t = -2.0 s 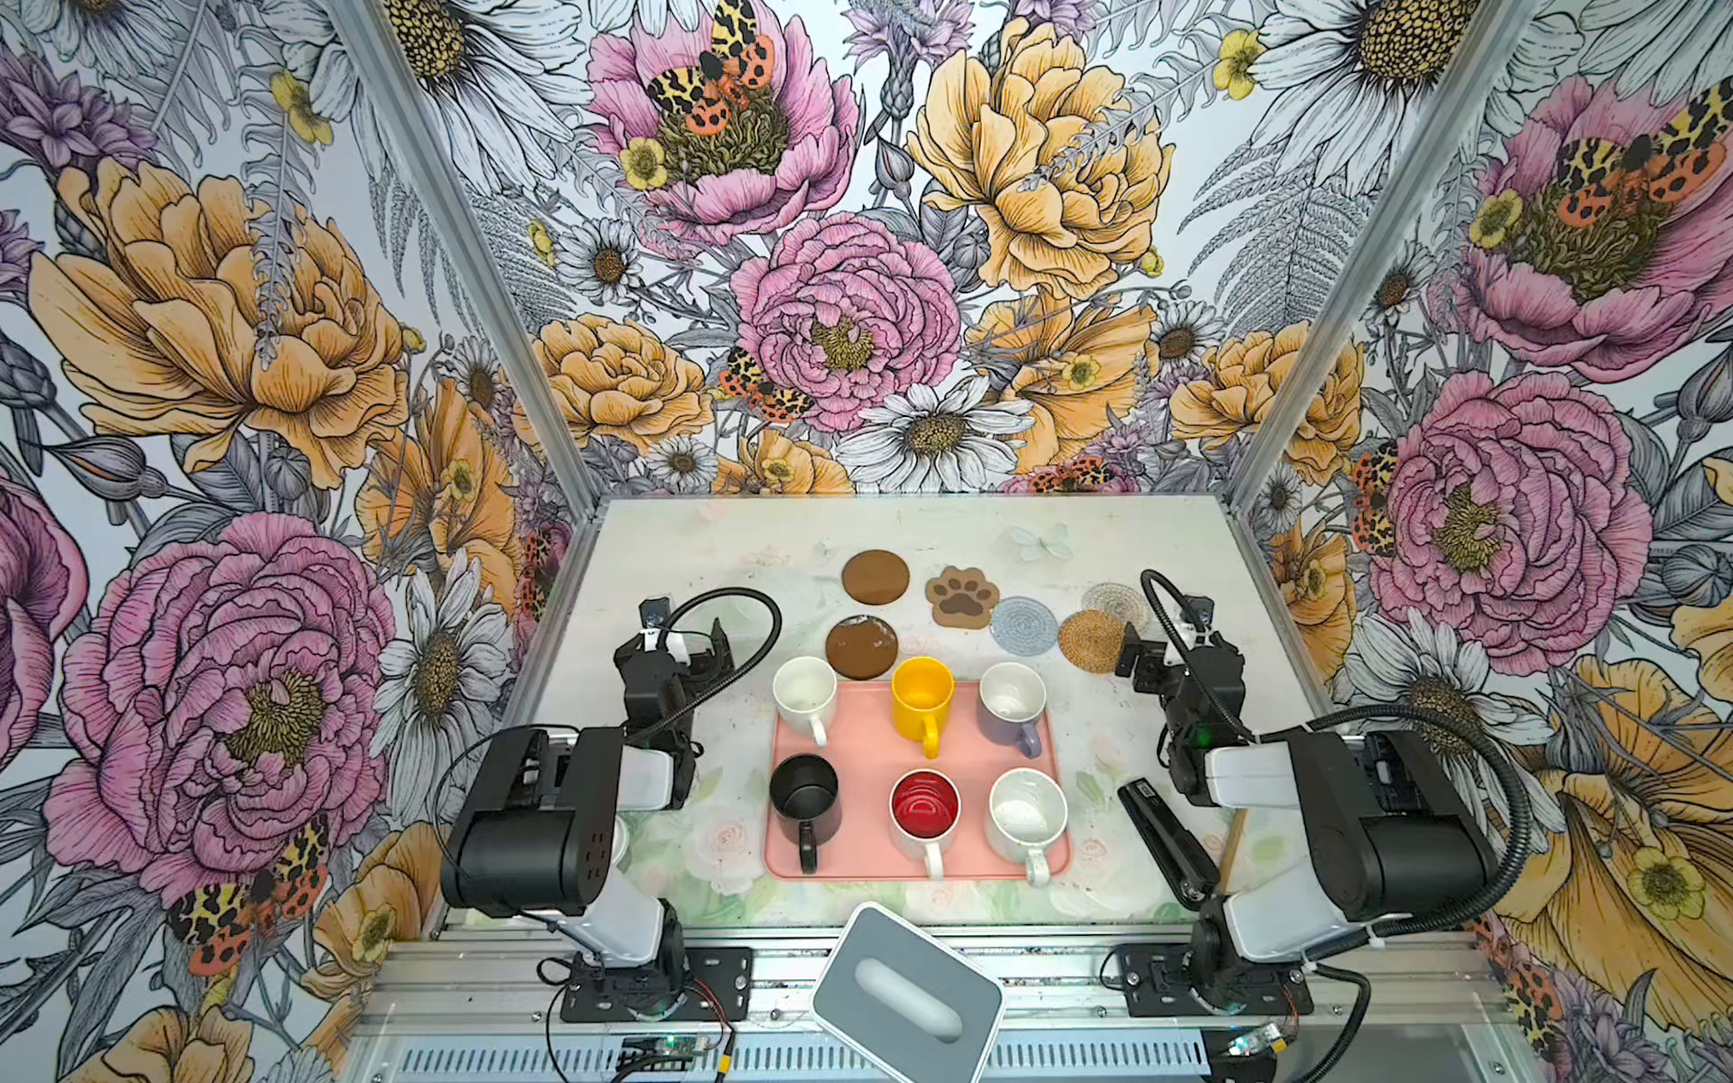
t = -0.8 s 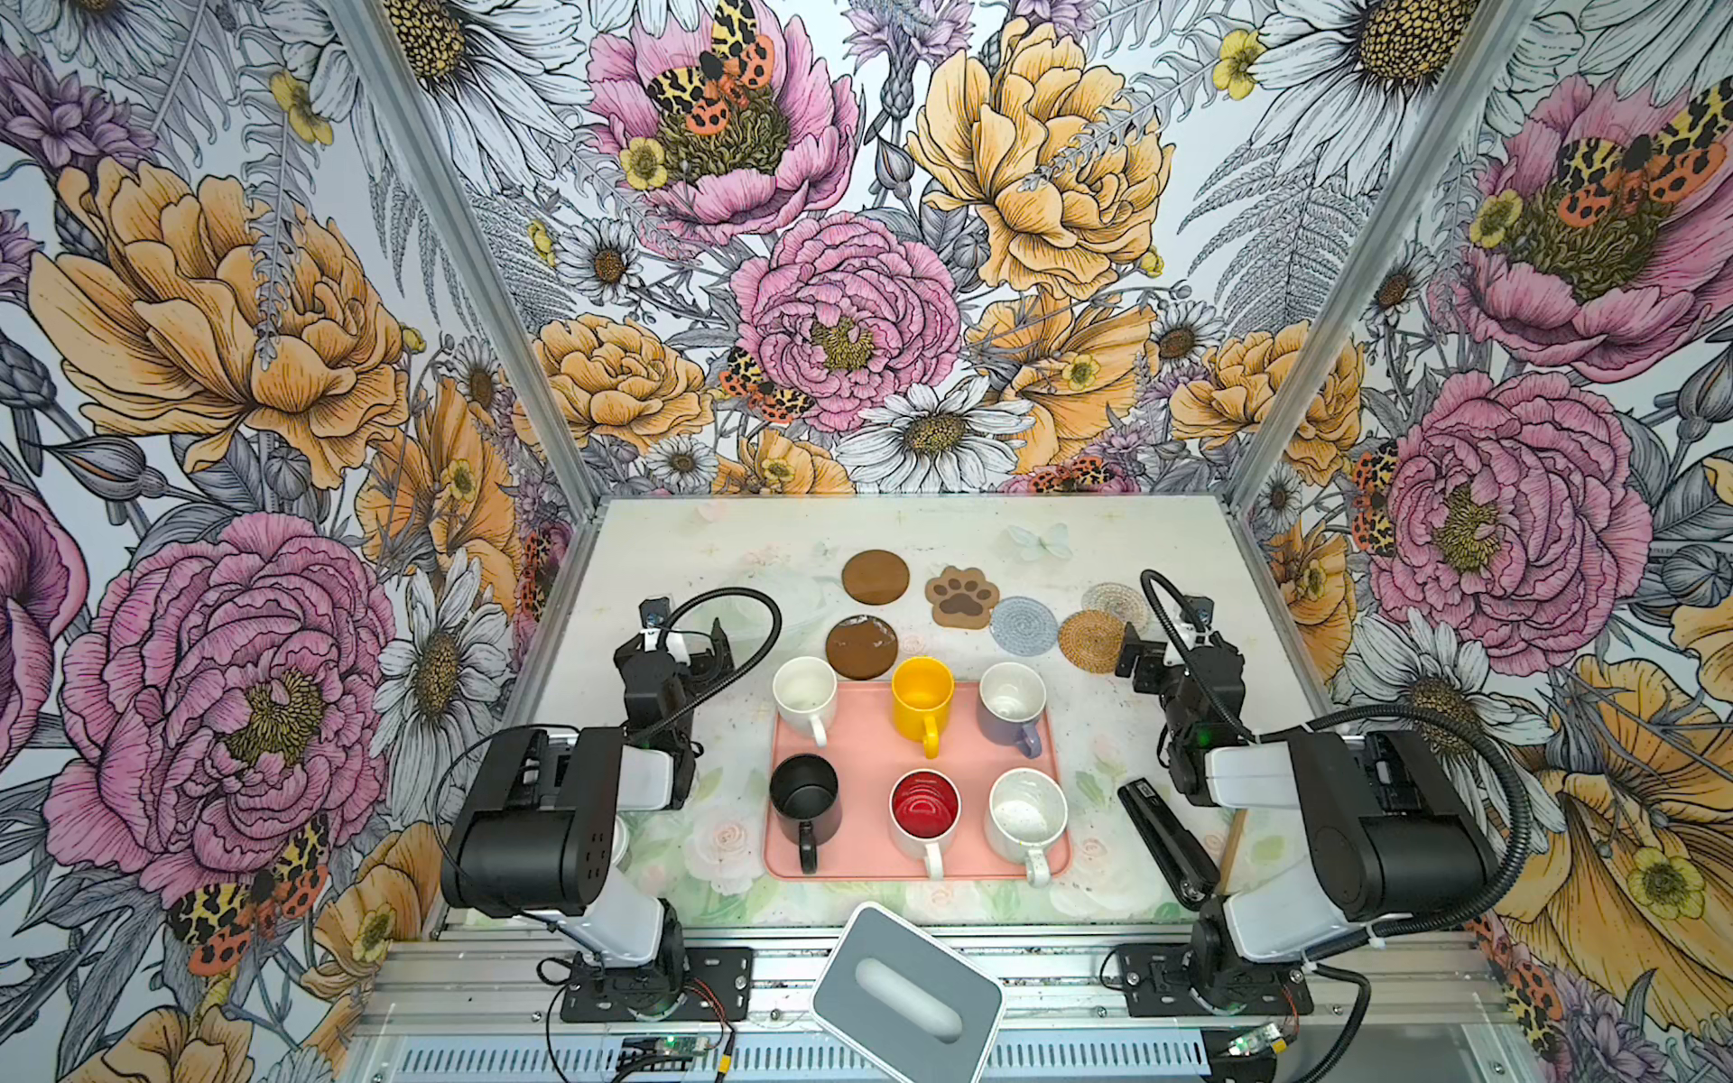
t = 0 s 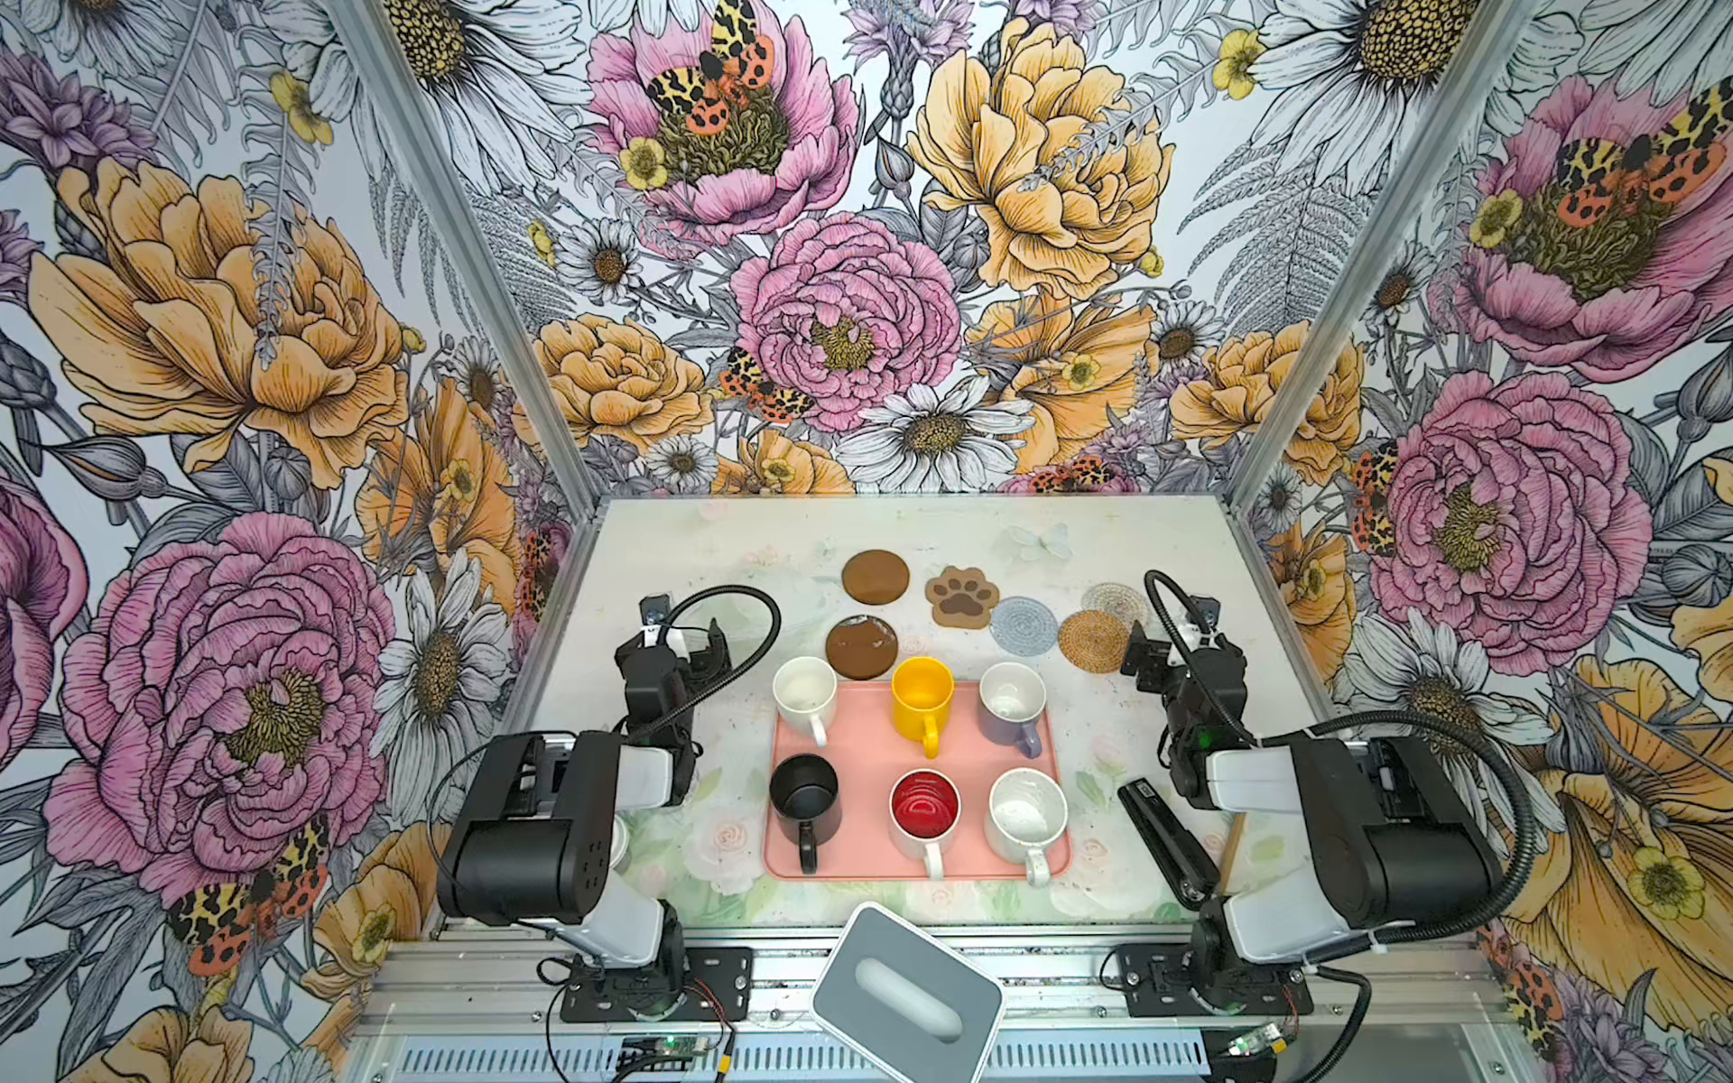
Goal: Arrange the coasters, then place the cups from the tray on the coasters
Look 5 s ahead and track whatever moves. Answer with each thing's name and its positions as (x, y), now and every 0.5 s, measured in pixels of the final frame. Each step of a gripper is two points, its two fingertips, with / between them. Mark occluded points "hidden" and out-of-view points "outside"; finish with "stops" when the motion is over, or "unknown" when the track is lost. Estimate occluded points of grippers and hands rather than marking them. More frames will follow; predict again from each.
paw-shaped coaster: (961, 596) (961, 596) (961, 596) (961, 596) (961, 596) (961, 596) (960, 596) (950, 591) (936, 582) (926, 574) (923, 572)
blue-grey round coaster: (1024, 625) (1024, 625) (1024, 625) (1024, 625) (1024, 625) (1024, 625) (1022, 625) (1011, 621) (995, 612) (983, 604) (980, 602)
tan woven coaster: (1094, 639) (1094, 639) (1094, 639) (1094, 639) (1094, 639) (1094, 639) (1092, 639) (1081, 634) (1062, 625) (1051, 617) (1047, 610)
left gripper: (674, 634)/(718, 620) (742, 571)/(774, 563) (739, 541)/(772, 550) (755, 574)/(785, 579) stops
right gripper: (1135, 623)/(1170, 634) (1175, 582)/(1205, 598) (1135, 577)/(1148, 566) (1108, 623)/(1118, 612) (1118, 634)/(1129, 625) (1118, 638)/(1129, 632) (1117, 639)/(1128, 635) (1109, 633)/(1119, 632) (1094, 624)/(1105, 623) (1080, 620)/(1091, 617) (1080, 609)/(1091, 606)

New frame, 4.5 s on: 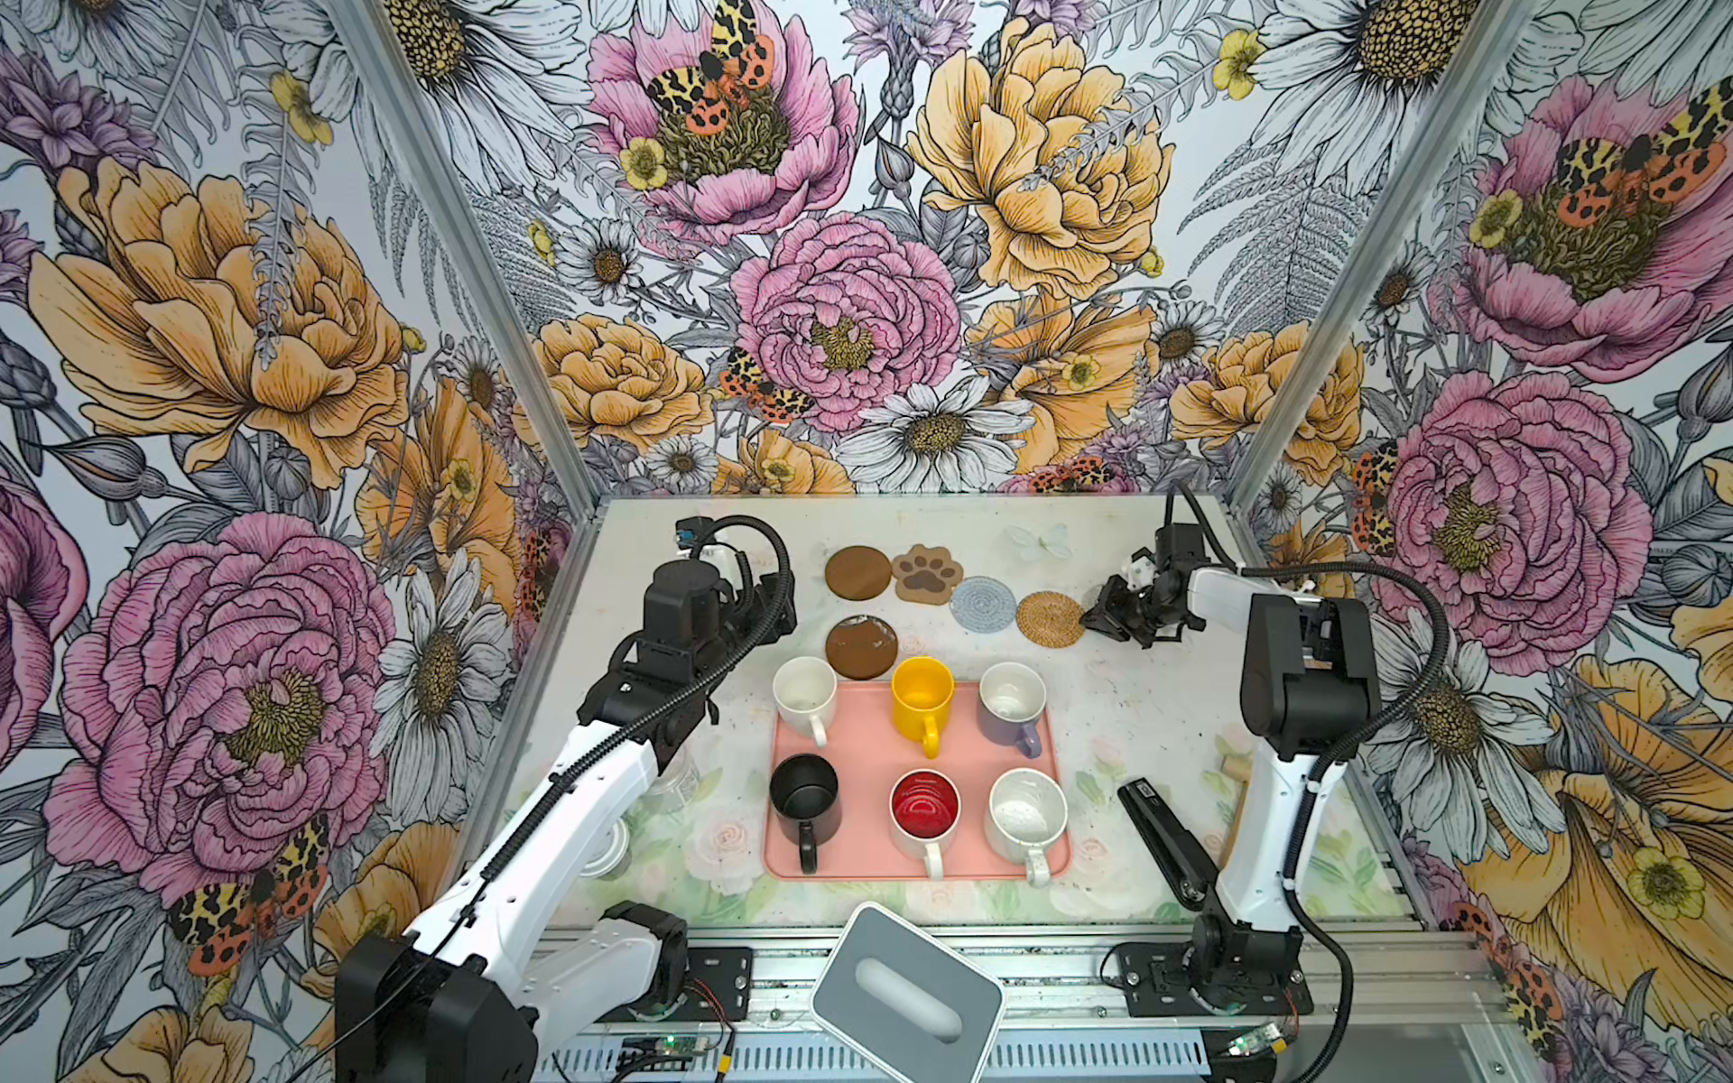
left gripper: (755, 574)/(785, 577) (756, 575)/(786, 578) (758, 576)/(787, 579) (758, 577)/(788, 579) (758, 577)/(788, 579) (757, 576)/(787, 579) (756, 574)/(786, 577) (755, 574)/(785, 577) (772, 571)/(800, 574) (839, 572)/(859, 575) (893, 625)/(907, 628)
right gripper: (1080, 620)/(1091, 617) (1080, 609)/(1091, 606) (1080, 597)/(1091, 594) (1106, 590)/(1117, 588) (1132, 606)/(1143, 607) (1123, 614)/(1134, 617) (1108, 605)/(1119, 611) (1103, 602)/(1113, 607) (1100, 573)/(1111, 577) (1076, 555)/(1088, 547) (1063, 577)/(1080, 561)

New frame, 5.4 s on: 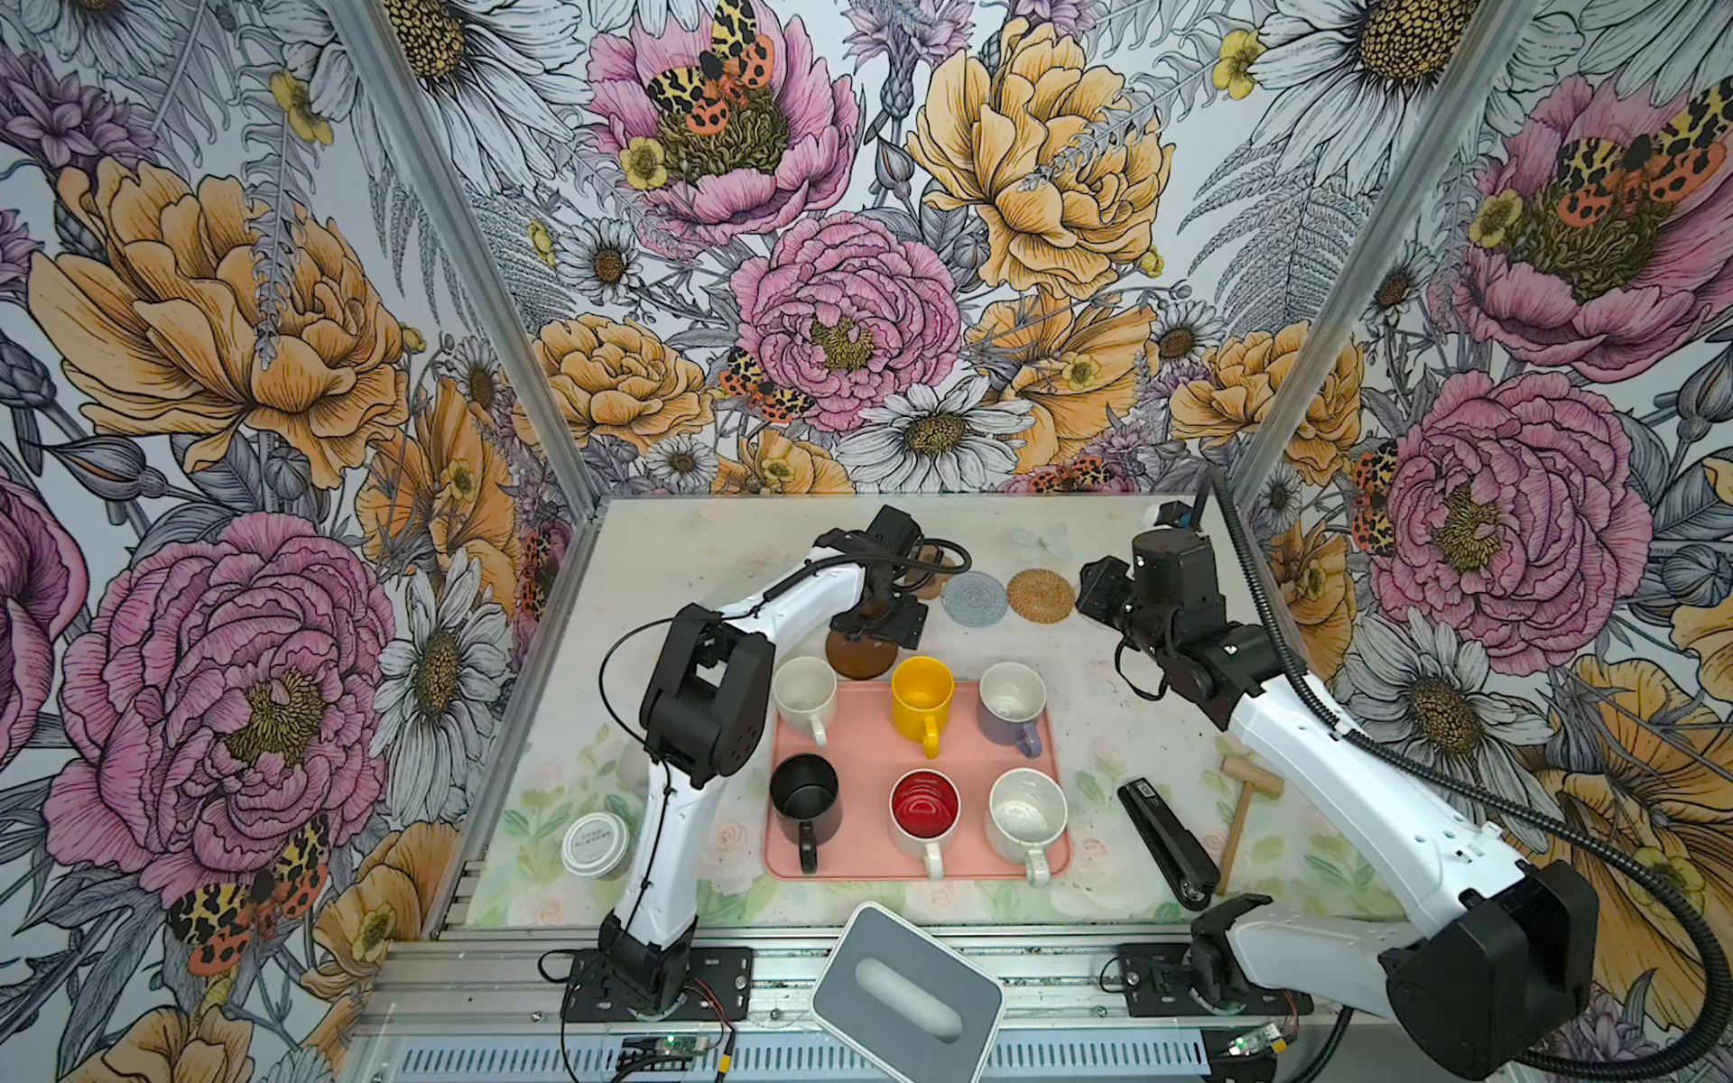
dark brown glossy round coaster: (861, 647) (861, 647) (839, 643) (797, 635) (764, 623) (756, 617) (754, 613) hidden hidden hidden hidden
left gripper: (902, 644)/(915, 647) (897, 651)/(911, 654) (875, 650)/(888, 653) (832, 641)/(846, 642) (797, 626)/(811, 624) (799, 590)/(814, 588) (811, 550)/(826, 547) (829, 539)/(845, 537) (853, 548)/(868, 547) (877, 558)/(891, 558) (873, 560)/(887, 560)

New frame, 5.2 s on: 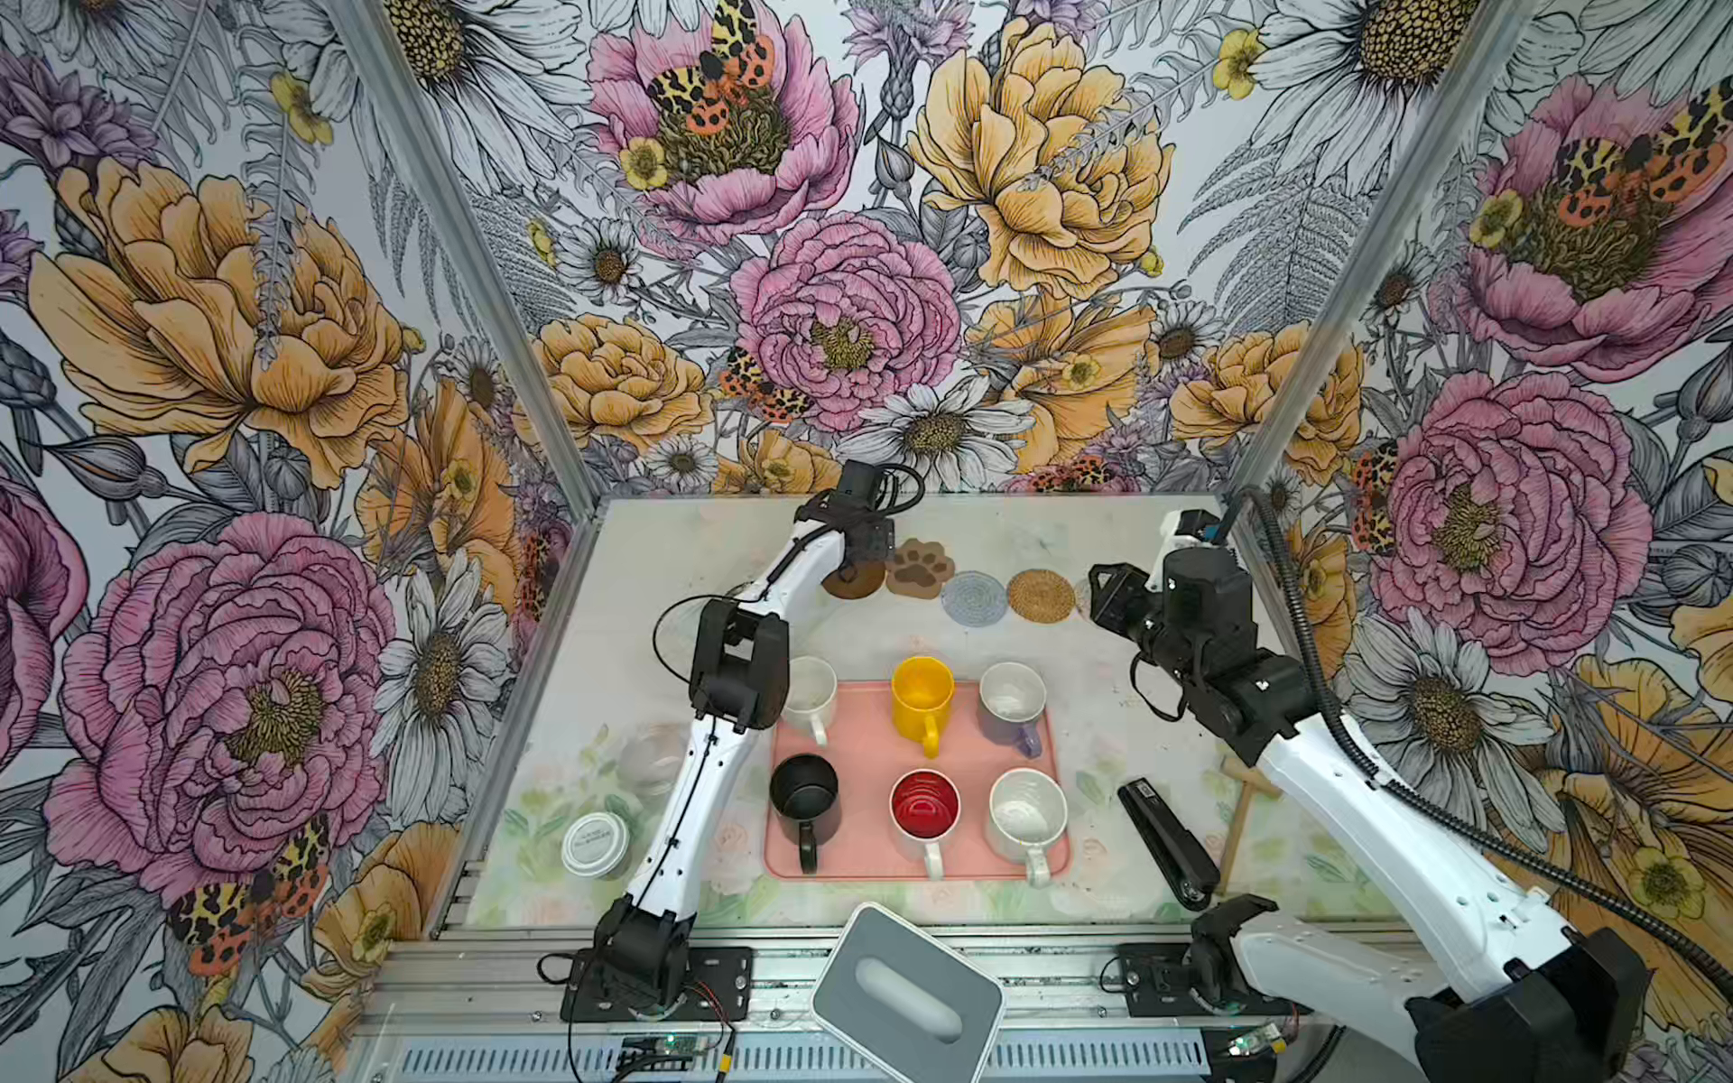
plain brown round coaster: (850, 571) (850, 571) (850, 571) (850, 571) (850, 571) (850, 572) (848, 579) (842, 594) (836, 605) stops

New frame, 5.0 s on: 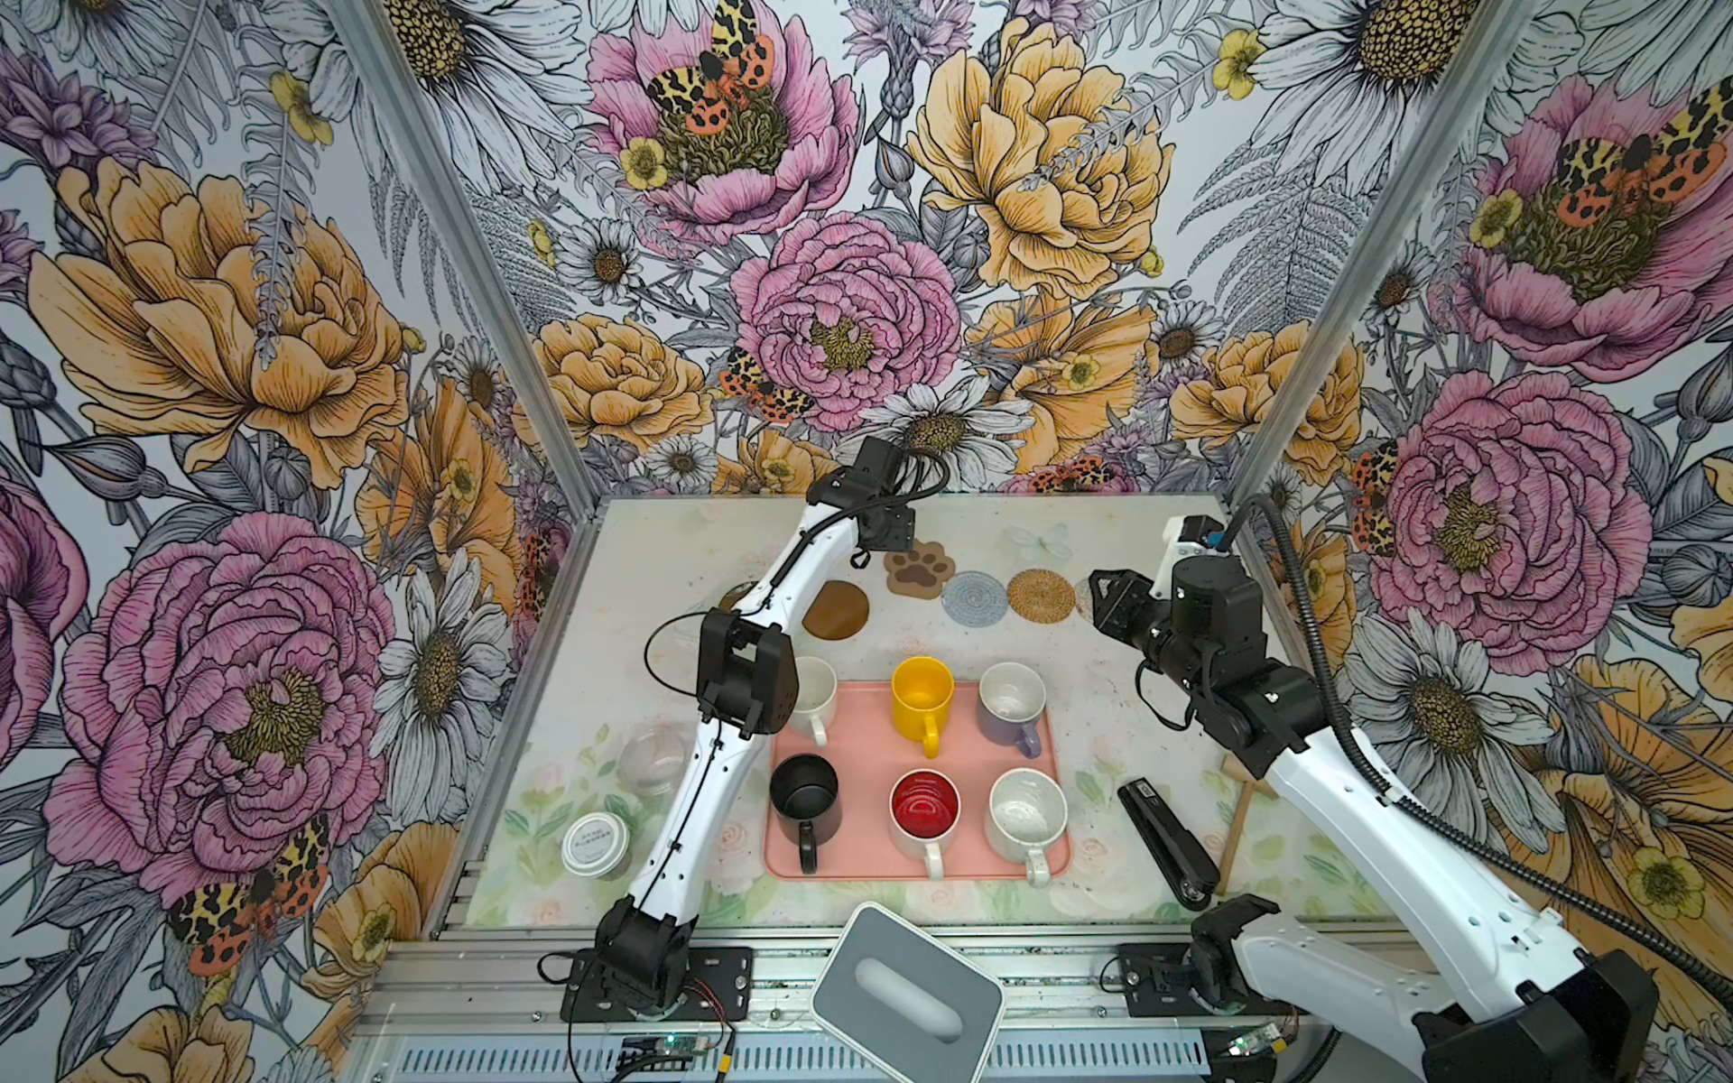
paw-shaped coaster: (918, 569) (918, 569) (918, 570) (915, 577) (909, 589) stops
left gripper: (891, 550)/(904, 552) (910, 571)/(924, 572) (913, 578)/(926, 578) (910, 587)/(923, 587) stops

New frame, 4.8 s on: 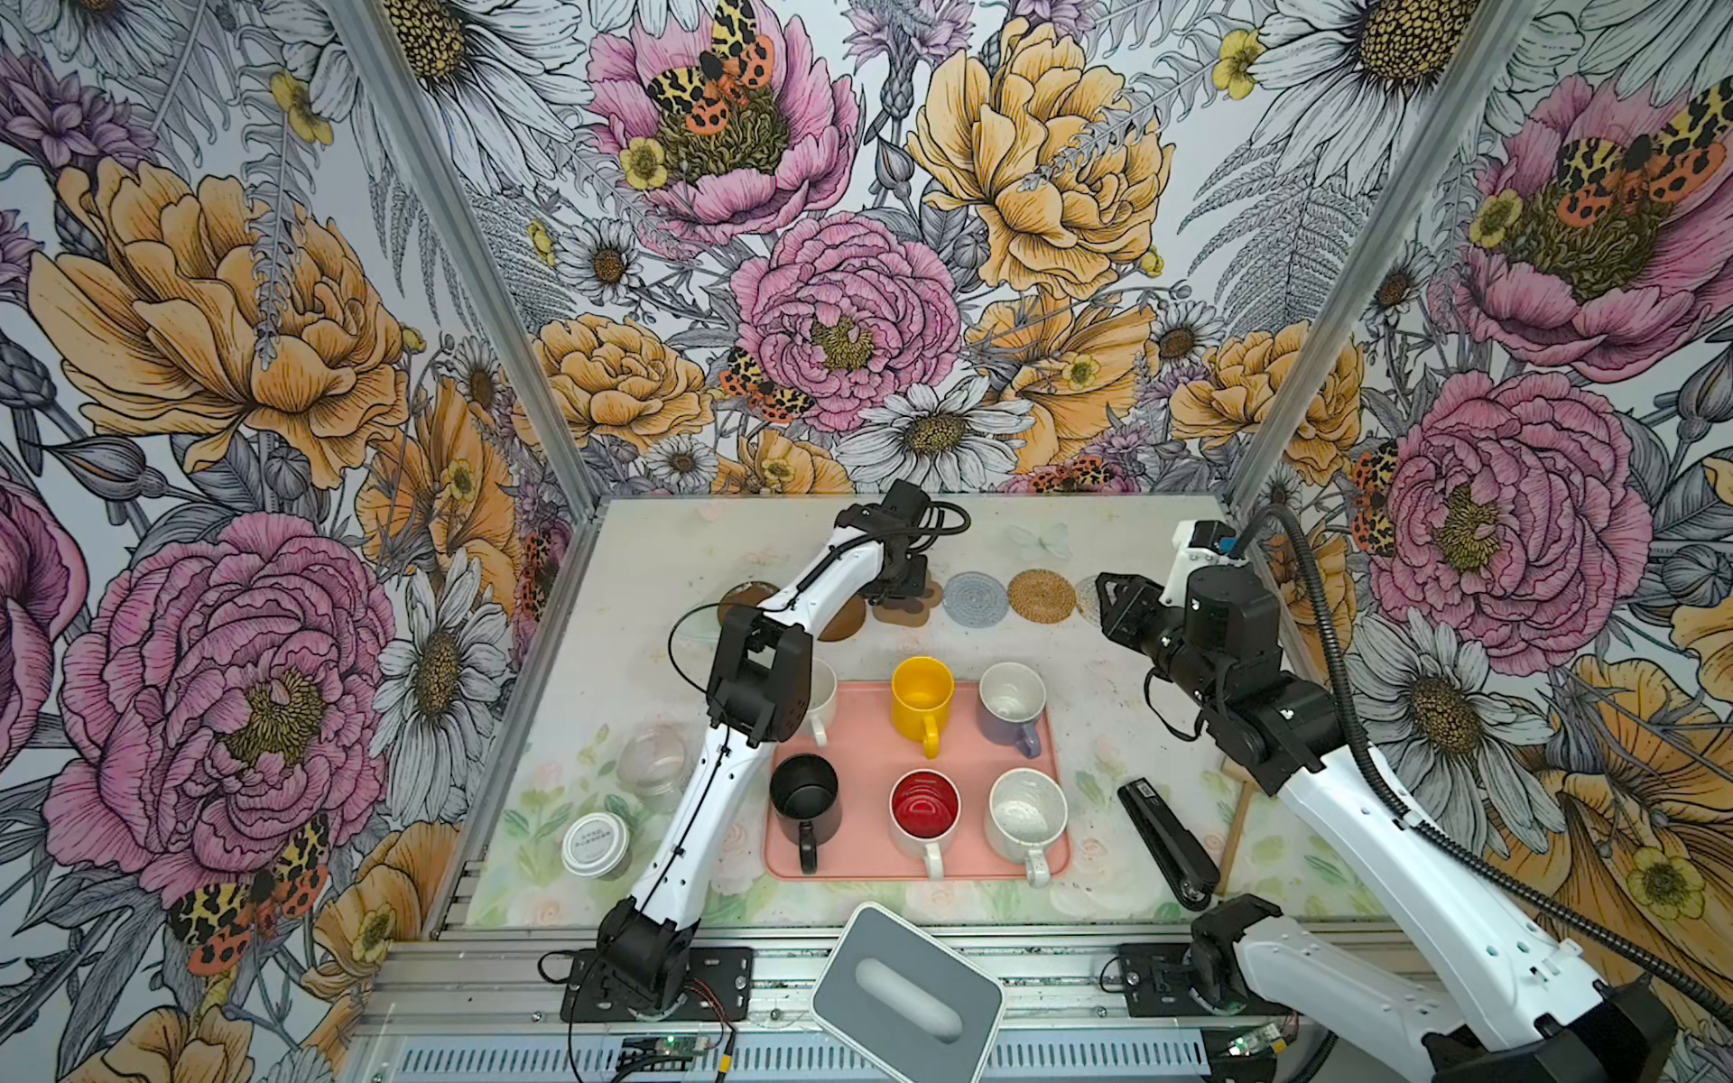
left gripper: (904, 598)/(918, 598) (904, 590)/(918, 590) (877, 562)/(892, 560) (808, 583)/(826, 580) (766, 623)/(785, 618) (775, 641)/(795, 636) (784, 640)/(801, 635) (790, 637)/(807, 631) (800, 629)/(816, 621) (807, 616)/(823, 608) (810, 606)/(826, 598)

